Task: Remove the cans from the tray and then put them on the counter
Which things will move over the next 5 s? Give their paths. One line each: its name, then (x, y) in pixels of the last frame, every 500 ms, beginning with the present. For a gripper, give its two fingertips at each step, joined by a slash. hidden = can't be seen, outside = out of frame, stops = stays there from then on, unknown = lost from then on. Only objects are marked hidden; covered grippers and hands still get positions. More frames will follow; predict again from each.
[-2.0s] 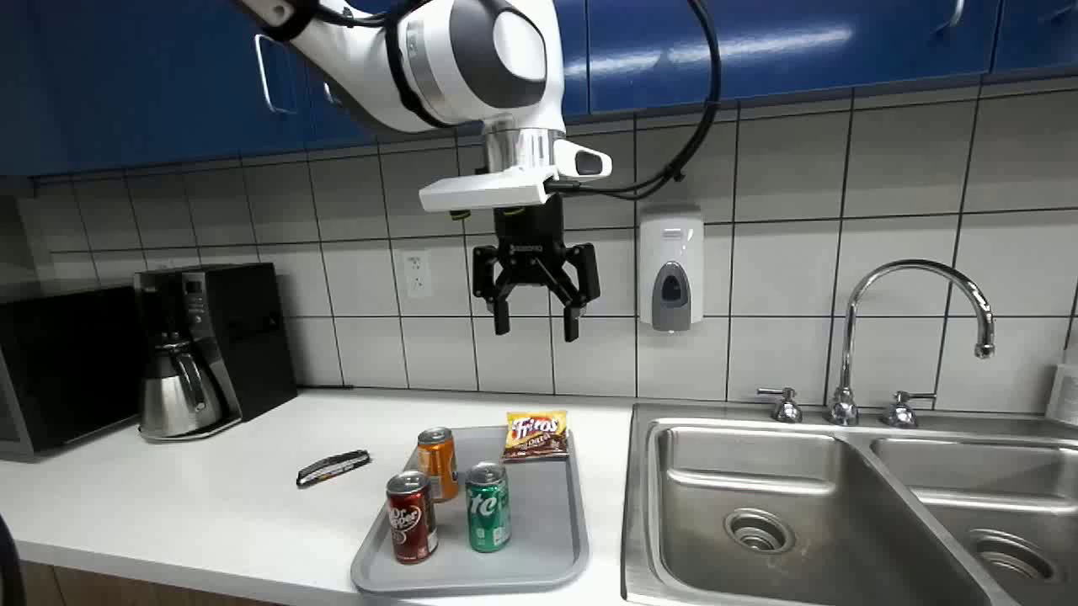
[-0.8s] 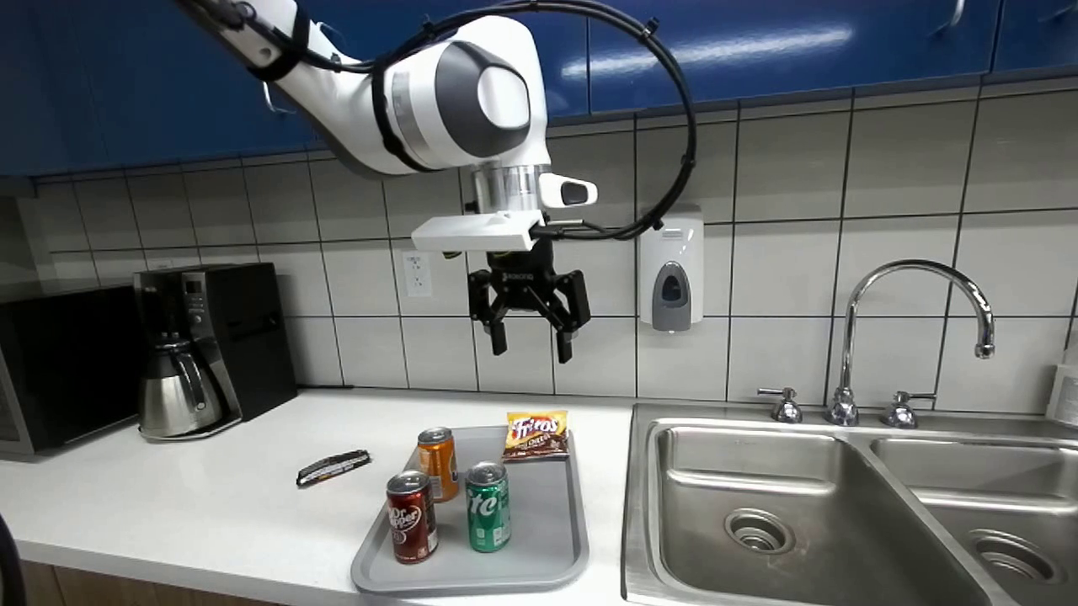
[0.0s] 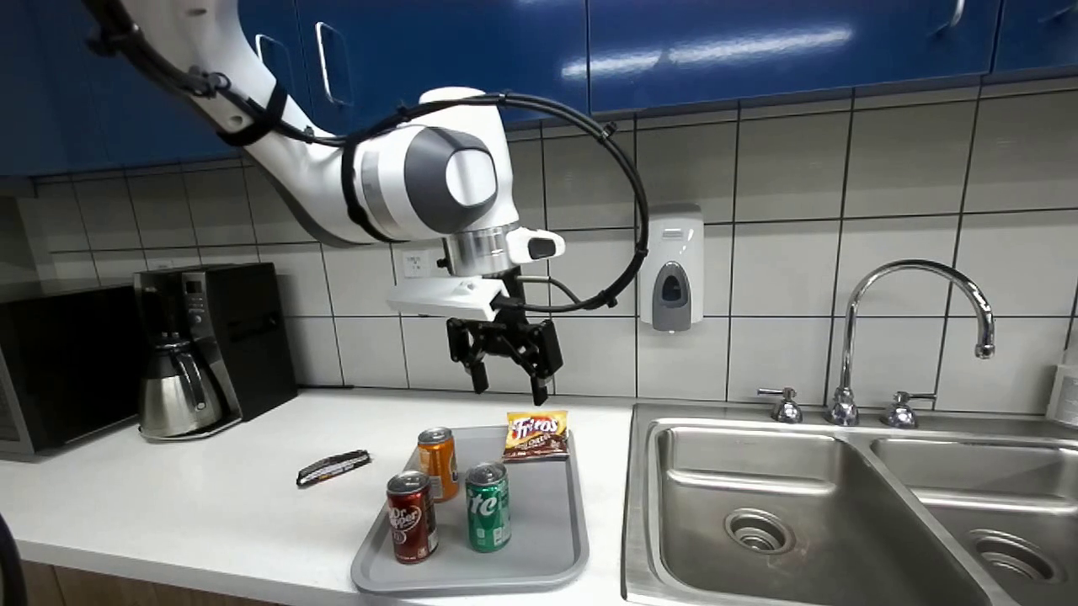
green Sprite can: (488, 507) (488, 507) (488, 507) (488, 507) (488, 507) (488, 507) (488, 507) (488, 507) (483, 507) (486, 501) (499, 468)
gripper: (541, 401)/(484, 393) (535, 432)/(480, 424) (529, 459)/(473, 452) (519, 473)/(463, 468) (519, 487)/(463, 482) (520, 494)/(464, 488) (513, 500)/(458, 493) (512, 500)/(459, 492) (505, 504)/(469, 498) (508, 499)/(473, 493) (521, 468)/(486, 461)

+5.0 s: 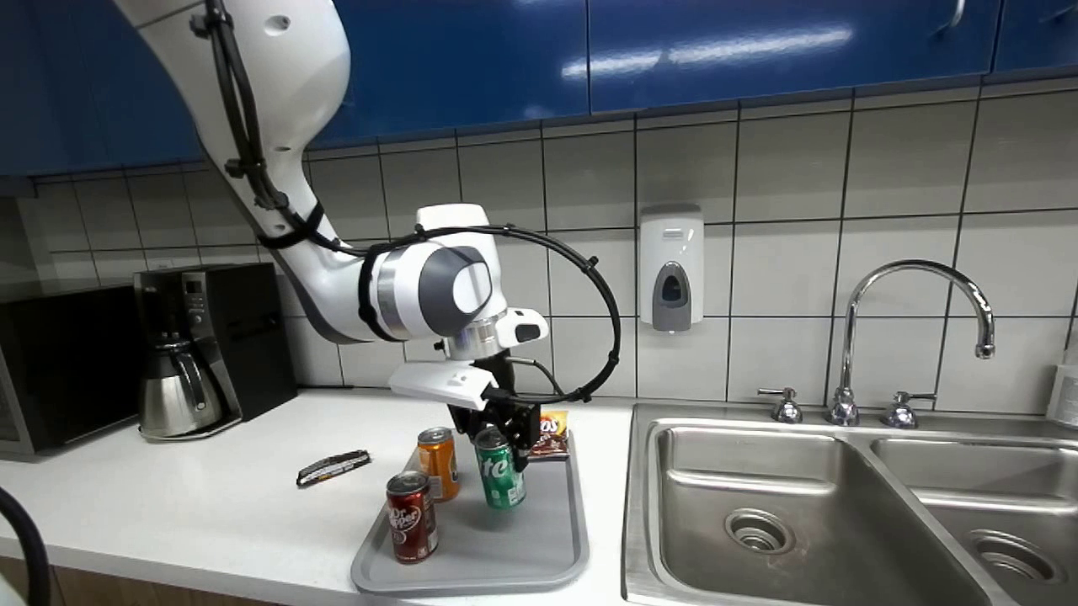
green Sprite can: (499, 468) (529, 448) (554, 431) (581, 432) (601, 442) (606, 449) stops
gripper: (521, 468)/(486, 461) (550, 447)/(517, 438) (575, 428)/(543, 419) (600, 432)/(570, 424) (621, 443)/(592, 434) (629, 452)/(600, 443) (617, 454)/(589, 443) (618, 455)/(586, 442) (624, 448)/(582, 432) (624, 426)/(581, 410) (604, 418)/(560, 402)

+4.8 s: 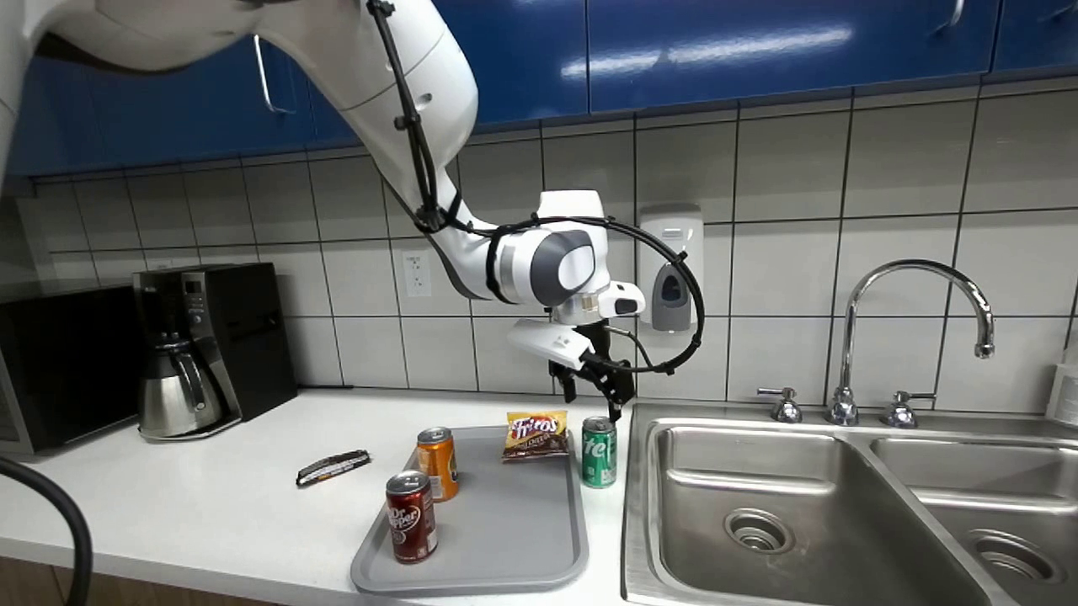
gripper: (616, 420)/(573, 404) (580, 415)/(535, 399) (535, 409)/(489, 396) (499, 411)/(451, 402) (472, 418)/(423, 412) (463, 438)/(413, 434) (461, 447)/(411, 443) (462, 451)/(412, 449) (462, 453)/(414, 451) (456, 457)/(424, 455) (456, 454)/(423, 452)

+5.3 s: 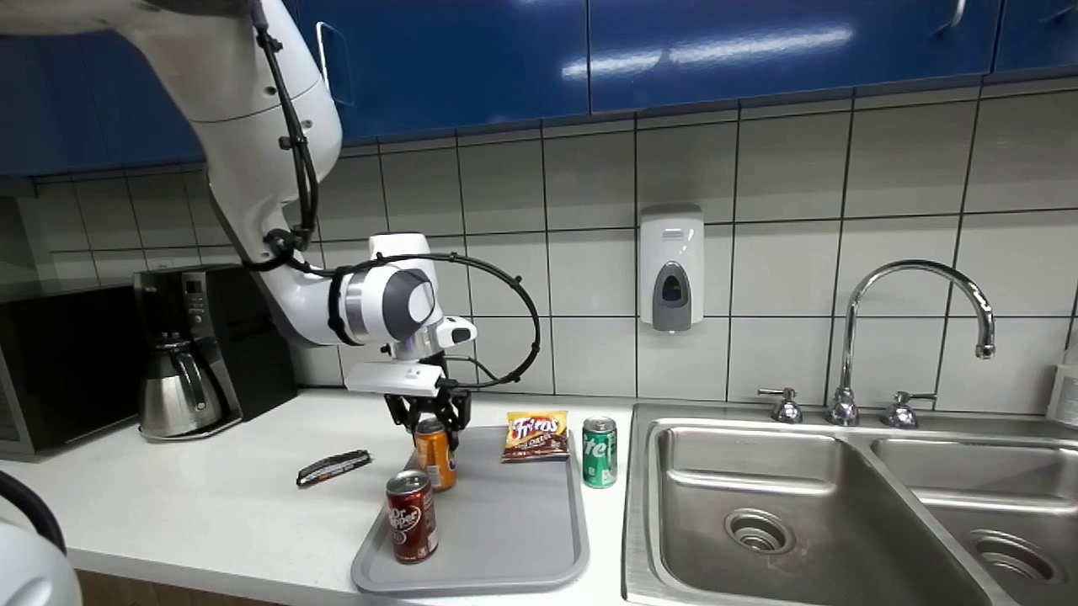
orange soda can: (435, 454) (425, 438) (404, 431) (378, 432) (364, 441) (364, 452) (365, 458) stops
gripper: (453, 447)/(421, 446) (445, 430)/(413, 429) (425, 422)/(392, 422) (397, 424)/(362, 425) (383, 432)/(348, 434) (383, 443)/(348, 445) (384, 449)/(350, 451) (393, 441)/(341, 446) (393, 422)/(342, 427) (389, 402)/(336, 408) (390, 401)/(336, 407)

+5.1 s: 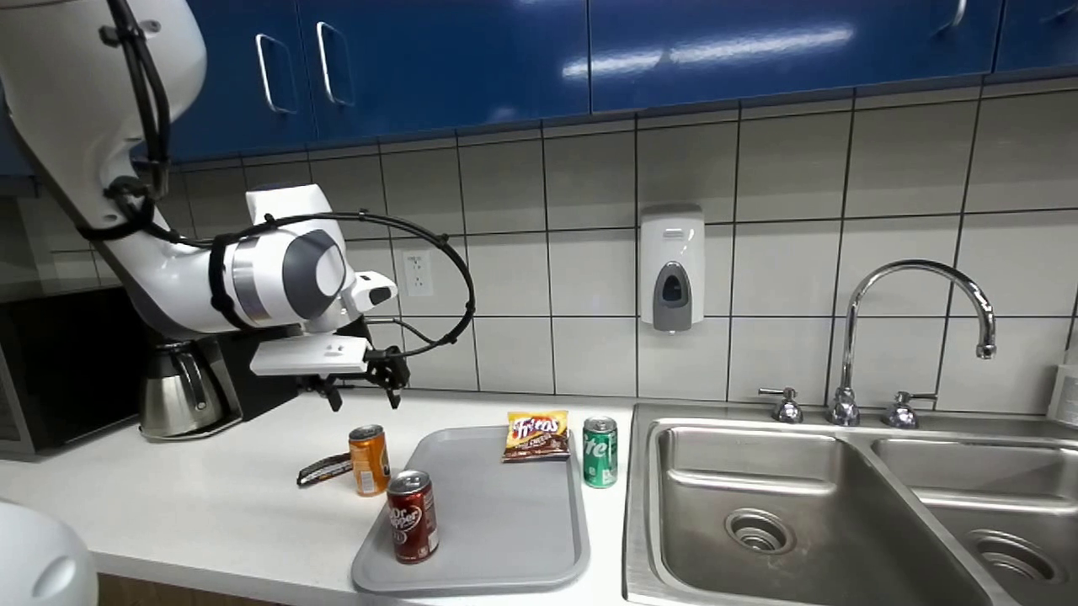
gripper: (393, 403)/(339, 407) (448, 415)/(394, 416) (454, 438)/(397, 438) (451, 458)/(392, 459) (445, 477)/(383, 479) (438, 484)/(376, 488) (434, 494)/(372, 498) (436, 497)/(373, 502) (438, 502)/(376, 509) (432, 506)/(390, 511) (433, 494)/(393, 498)

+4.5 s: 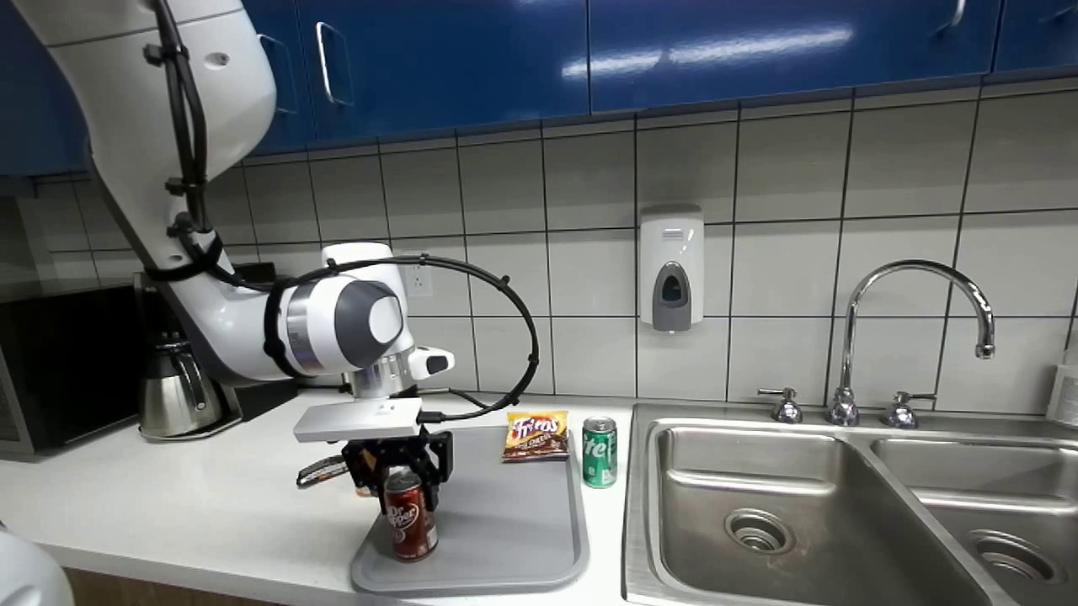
dark red Dr Pepper can: (409, 515) (410, 499) (404, 486) (386, 478) (368, 478) (350, 478) (346, 482) (349, 489) stops
gripper: (432, 506)/(390, 511) (433, 496)/(393, 499) (430, 475)/(390, 478) (409, 470)/(369, 474) (384, 468)/(344, 474) (366, 468)/(324, 475) (364, 472)/(323, 478) (365, 476)/(325, 482) (375, 468)/(315, 477) (376, 461)/(316, 470) (377, 447)/(317, 456)

